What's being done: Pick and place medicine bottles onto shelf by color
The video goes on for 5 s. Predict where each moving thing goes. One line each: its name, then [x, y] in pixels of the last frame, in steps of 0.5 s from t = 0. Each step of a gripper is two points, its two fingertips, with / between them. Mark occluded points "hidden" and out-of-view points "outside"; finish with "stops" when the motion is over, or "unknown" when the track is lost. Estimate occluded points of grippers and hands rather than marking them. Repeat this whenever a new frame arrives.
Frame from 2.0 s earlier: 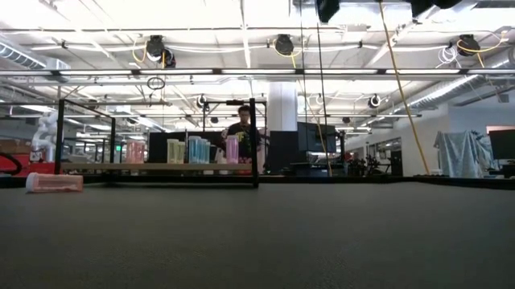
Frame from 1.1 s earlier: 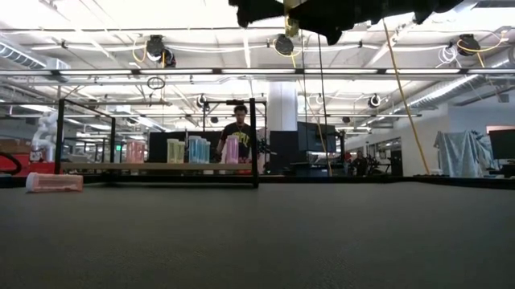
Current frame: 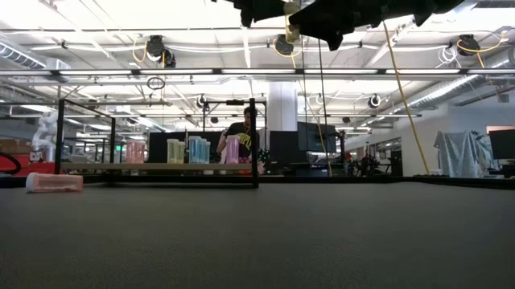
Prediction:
yellow medicine bottle: [292, 22] [292, 25] [284, 24] [262, 28] [221, 73] [180, 118] [162, 141] [164, 146] [166, 150] stops
left gripper: [295, 12]/[290, 2] [296, 15]/[298, 5] [289, 14]/[291, 5] [266, 18]/[269, 10] [226, 63]/[229, 56] [187, 107]/[190, 103] [168, 130]/[171, 127] [168, 135]/[172, 132] [168, 140]/[172, 136] [164, 136]/[177, 132] [164, 122]/[178, 116]
right gripper: [288, 18]/[291, 30] [288, 20]/[292, 31] [288, 22]/[291, 37] [289, 25]/[292, 46] [294, 30]/[298, 49] [298, 34]/[304, 53] stops

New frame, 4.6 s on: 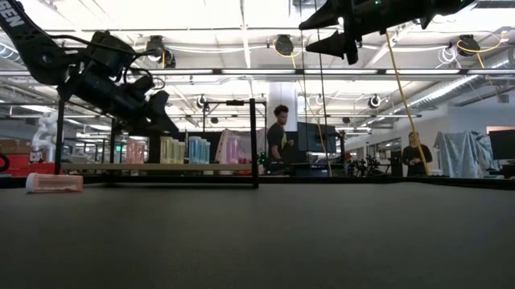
salmon-pink medicine bottle: [55, 183] [55, 183] [55, 183] [55, 183] [55, 183] [56, 183] [64, 183] [69, 183] [64, 183] [50, 183] [51, 183]
left gripper: [163, 135]/[179, 131] [164, 118]/[178, 112] [155, 99]/[167, 93] [138, 79]/[147, 75] [110, 67]/[114, 65] [100, 64]/[104, 63] [99, 65]/[103, 64] [98, 65]/[103, 64] stops
right gripper: [298, 27]/[305, 48] [300, 31]/[306, 53] [293, 17]/[297, 42] [269, 4]/[270, 32] [184, 33]/[191, 57] [105, 109]/[121, 119] [73, 154]/[92, 158] [61, 184]/[77, 183] [70, 188]/[79, 185] [52, 189]/[64, 186] [51, 188]/[62, 185]

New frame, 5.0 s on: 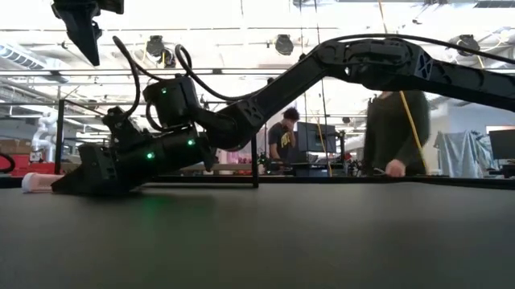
salmon-pink medicine bottle: [51, 183] [53, 153] [52, 173] [50, 185] [50, 185] [63, 181] [84, 67] hidden hidden hidden hidden
left gripper: [95, 66]/[100, 65] [105, 49]/[108, 47] outside outside [144, 10]/[148, 8] [141, 7]/[145, 5] outside outside outside outside outside
right gripper: [51, 188]/[62, 185] [61, 146]/[72, 150] [82, 116]/[92, 125] [70, 121]/[81, 130] [55, 172]/[66, 172] [76, 182]/[86, 183] [103, 68]/[109, 80] outside outside outside outside

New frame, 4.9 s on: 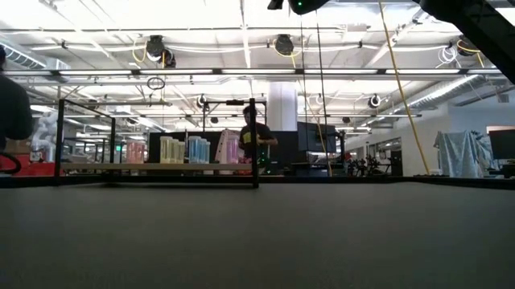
salmon-pink medicine bottle: hidden hidden hidden hidden hidden hidden hidden hidden hidden [165, 112] [138, 140]
left gripper: outside outside outside outside outside outside outside outside outside [162, 105]/[172, 104] [135, 133]/[146, 134]
right gripper: outside outside outside outside outside outside outside outside outside [300, 27]/[302, 43] [321, 29]/[323, 52]

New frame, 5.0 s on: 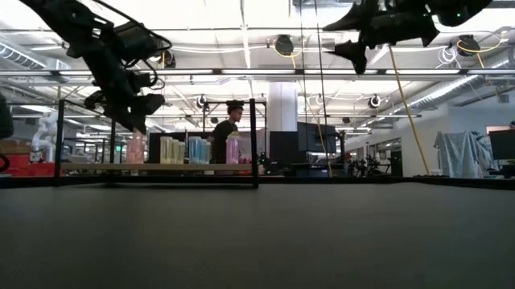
salmon-pink medicine bottle: [138, 140] [124, 147] [119, 150] stops
left gripper: [135, 133]/[146, 134] [118, 139]/[130, 138] [114, 142]/[126, 143] [116, 130]/[131, 130] [129, 100]/[145, 97] [174, 30]/[183, 13] outside outside [155, 46]/[158, 42] [137, 68]/[141, 63] [134, 74]/[138, 69]
right gripper: [321, 29]/[323, 52] [326, 21]/[324, 39] [326, 19]/[324, 39] [326, 19]/[324, 39] [323, 15]/[321, 32] [312, 0]/[307, 5] outside outside [377, 30]/[380, 35] [394, 43]/[397, 48] [395, 40]/[399, 45]

